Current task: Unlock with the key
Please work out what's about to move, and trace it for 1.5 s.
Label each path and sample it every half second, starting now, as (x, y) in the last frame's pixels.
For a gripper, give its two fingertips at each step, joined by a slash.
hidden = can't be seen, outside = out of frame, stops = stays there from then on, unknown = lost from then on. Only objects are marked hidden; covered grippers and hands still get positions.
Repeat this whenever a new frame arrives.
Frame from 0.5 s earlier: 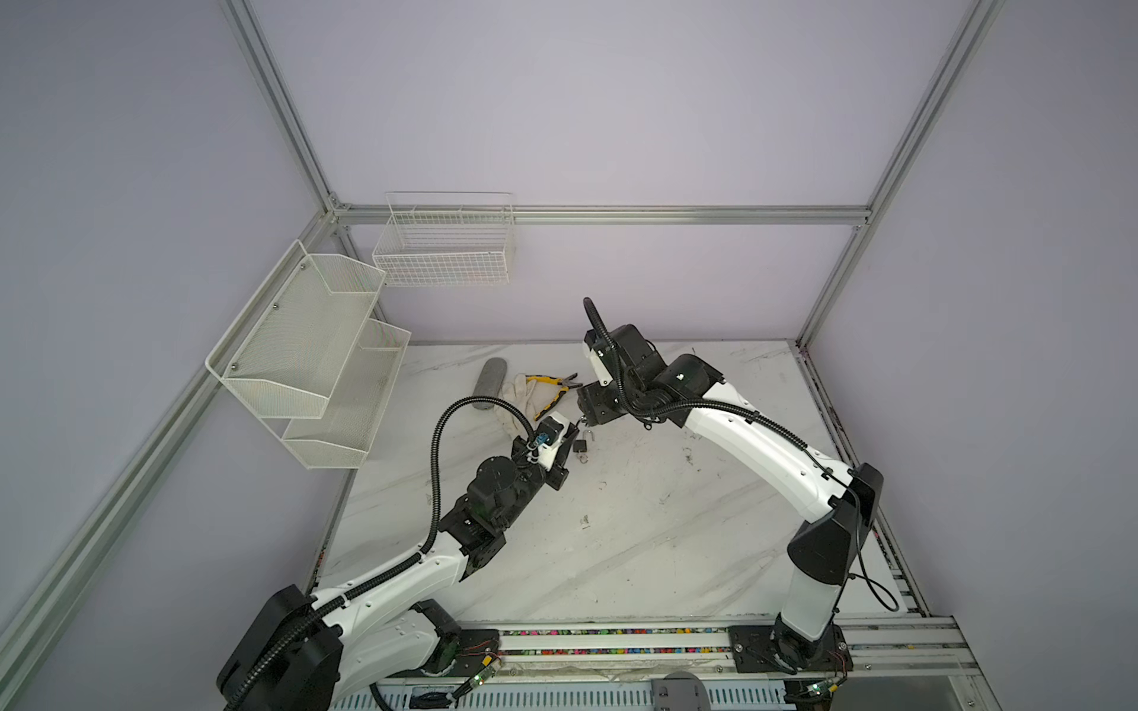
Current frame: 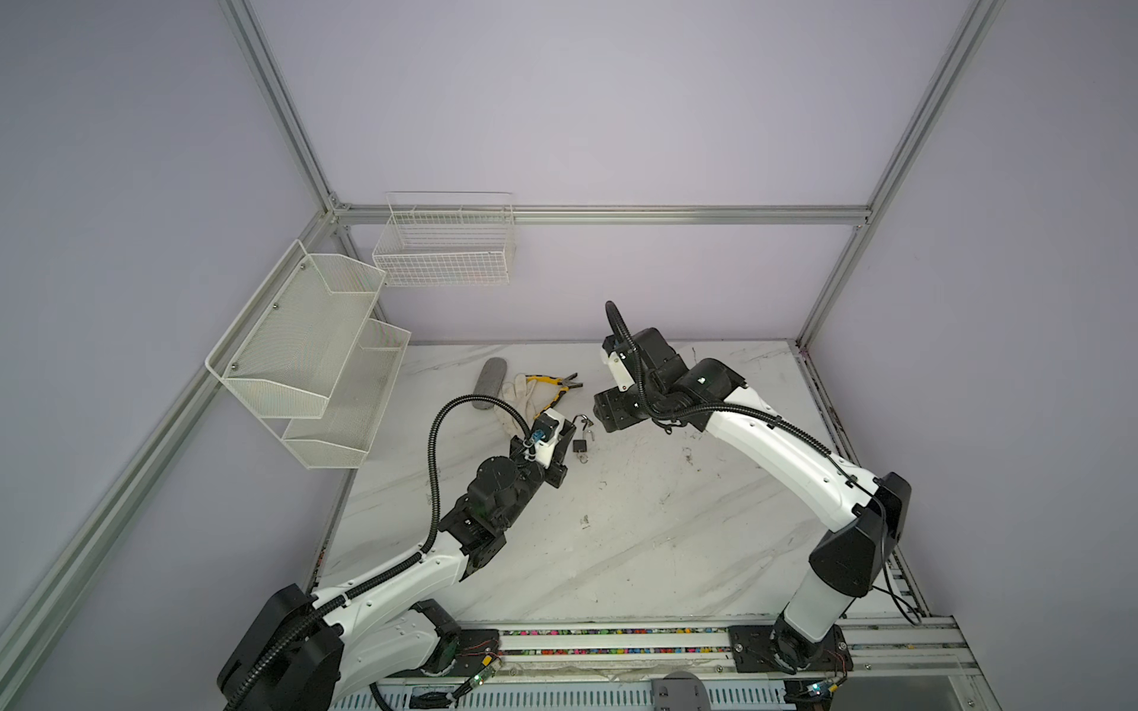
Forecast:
small black padlock with key: (573, 425) (567, 467) (561, 494) (555, 521)
robot's left gripper: (560, 420)/(573, 428) (559, 486)/(571, 488) (548, 518)/(561, 518) (494, 465)/(541, 459)
robot's right gripper: (596, 412)/(627, 399) (647, 414)/(683, 414) (659, 405)/(695, 409) (726, 384)/(769, 400)

